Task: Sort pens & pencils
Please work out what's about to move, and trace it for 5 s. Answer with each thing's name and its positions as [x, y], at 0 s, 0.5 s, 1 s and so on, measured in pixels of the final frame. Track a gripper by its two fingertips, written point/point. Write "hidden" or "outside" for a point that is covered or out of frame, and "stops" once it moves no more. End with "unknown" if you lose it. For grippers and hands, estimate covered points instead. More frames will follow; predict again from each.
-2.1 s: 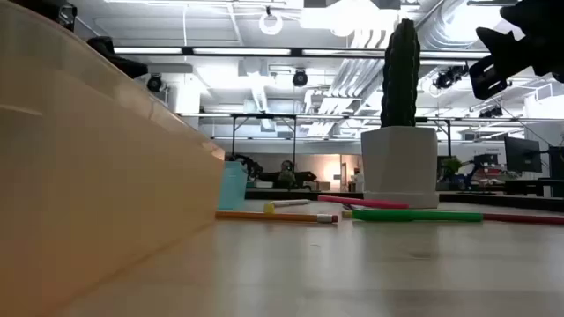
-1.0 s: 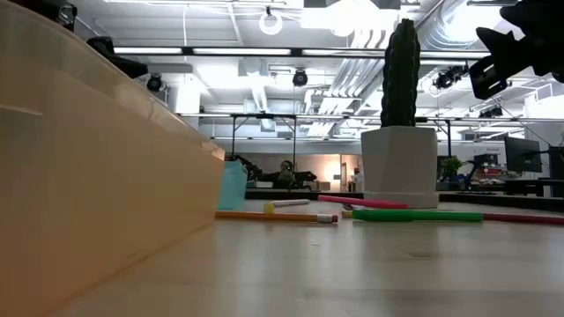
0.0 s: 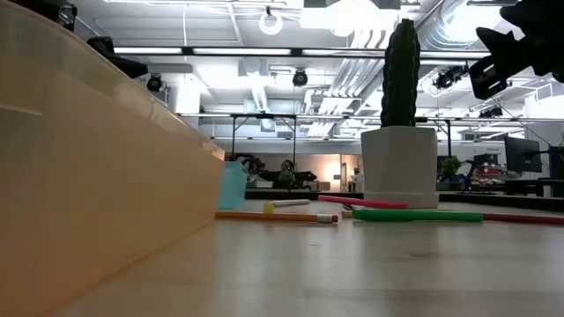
robot's left gripper: [147, 70]/[147, 70] [147, 70]/[147, 70] [147, 66]/[147, 66] [148, 58]/[148, 58] [145, 29]/[145, 29] [147, 36]/[147, 36] [143, 23]/[143, 23] outside outside outside outside
robot's right gripper: [498, 18]/[478, 34] [498, 18]/[478, 34] outside/[475, 17] outside outside outside outside outside outside outside outside

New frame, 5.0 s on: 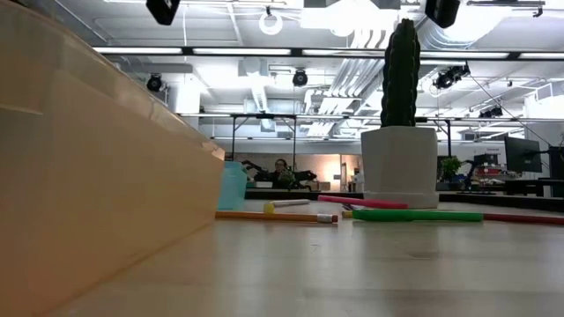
robot's left gripper: outside outside outside [195, 10]/[195, 10] [194, 22]/[194, 22] [194, 23]/[194, 23] [190, 47]/[190, 47] [203, 38]/[203, 38] stops
robot's right gripper: outside outside [365, 20]/[365, 20] [360, 73]/[360, 73] [355, 112]/[355, 114] [359, 126]/[360, 128] [359, 137]/[359, 138] [355, 172]/[356, 173] [350, 176]/[351, 177] [338, 165]/[338, 167] [366, 172]/[366, 173]

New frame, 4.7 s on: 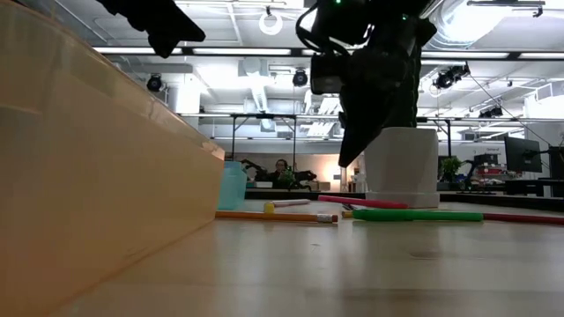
robot's left gripper: [202, 38]/[202, 38] [198, 43]/[198, 43] [195, 39]/[195, 39] [192, 43]/[192, 43] [190, 47]/[190, 47] stops
robot's right gripper: [344, 164]/[344, 166] [377, 176]/[377, 176] [399, 175]/[397, 176] [416, 199]/[411, 199] [403, 199]/[400, 200] [408, 197]/[404, 199] [406, 196]/[399, 199] [407, 199]/[400, 201] [408, 199]/[401, 201] [412, 204]/[404, 205] [408, 208]/[401, 209]

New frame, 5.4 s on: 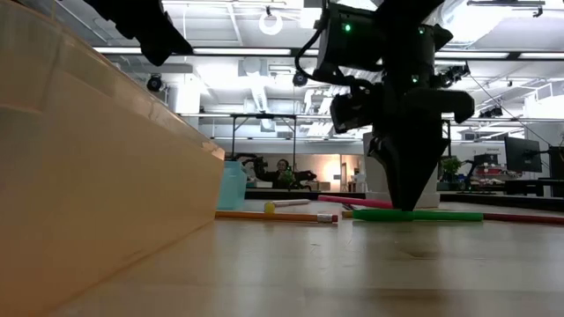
green marker pen: [418, 215] [418, 215] [418, 215] [419, 215] [414, 213] [408, 210] [390, 198] [359, 176] [321, 143] [294, 103] [293, 88]
robot's left gripper: [189, 51]/[189, 51] [189, 51]/[189, 51] [189, 51]/[189, 51] [189, 51]/[189, 51] [189, 51]/[189, 51] [189, 51]/[189, 51] [190, 50]/[190, 50] [191, 45]/[191, 45] [198, 33]/[198, 33] [206, 36]/[202, 27] [217, 4]/outside
robot's right gripper: [408, 212]/[402, 213] [410, 216]/[404, 216] [411, 217]/[405, 217] [412, 221]/[407, 222] [411, 222]/[407, 223] [408, 220]/[406, 220] [380, 201]/[379, 201] [343, 175]/[343, 175] [310, 144]/[310, 145] [285, 96]/[286, 97] [277, 69]/[278, 70]

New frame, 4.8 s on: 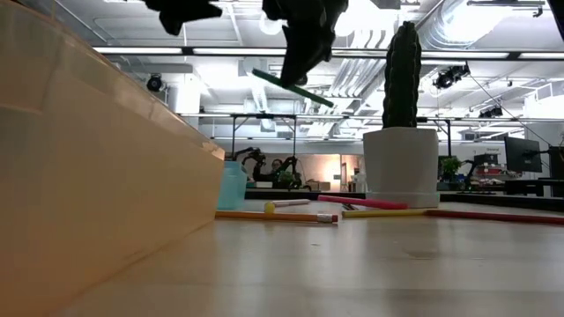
robot's left gripper: [219, 11]/outside outside outside outside outside outside outside stops
robot's right gripper: [283, 85]/[283, 86] [263, 28]/[264, 30] outside outside outside outside outside outside outside outside outside

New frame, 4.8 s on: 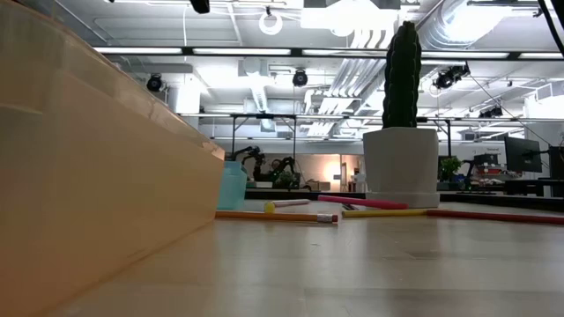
green marker pen: hidden hidden hidden hidden [246, 8] [223, 50] [201, 92] [189, 112] [177, 122] hidden hidden
robot's left gripper: outside outside outside outside outside [229, 35]/[229, 32] [207, 78]/[207, 77] [196, 97]/[196, 96] [186, 107]/[187, 107] stops

